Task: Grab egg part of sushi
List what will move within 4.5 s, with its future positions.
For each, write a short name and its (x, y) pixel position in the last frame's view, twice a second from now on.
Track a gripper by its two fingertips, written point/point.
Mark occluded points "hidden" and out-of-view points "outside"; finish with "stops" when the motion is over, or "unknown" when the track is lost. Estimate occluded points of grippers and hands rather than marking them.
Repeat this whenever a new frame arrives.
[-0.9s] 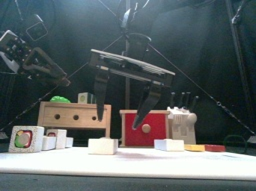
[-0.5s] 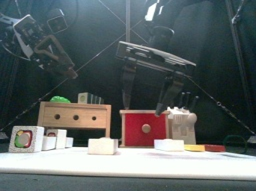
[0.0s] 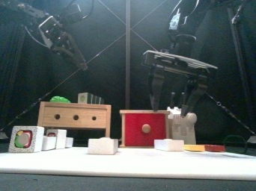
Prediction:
left gripper: (87, 67)/(84, 70) (98, 72)/(96, 75) (95, 73)/(93, 76) (92, 73)/(89, 77) (90, 75)/(87, 78) (89, 76)/(87, 79) (88, 77)/(86, 80) stops
right gripper: (155, 112)/(183, 117) (165, 110)/(191, 116) (170, 118)/(197, 123) (176, 126)/(203, 130) (179, 135)/(203, 139) (184, 137)/(198, 140) (182, 143)/(197, 144) (182, 144)/(198, 146) (182, 146)/(199, 147) (184, 146)/(197, 147)

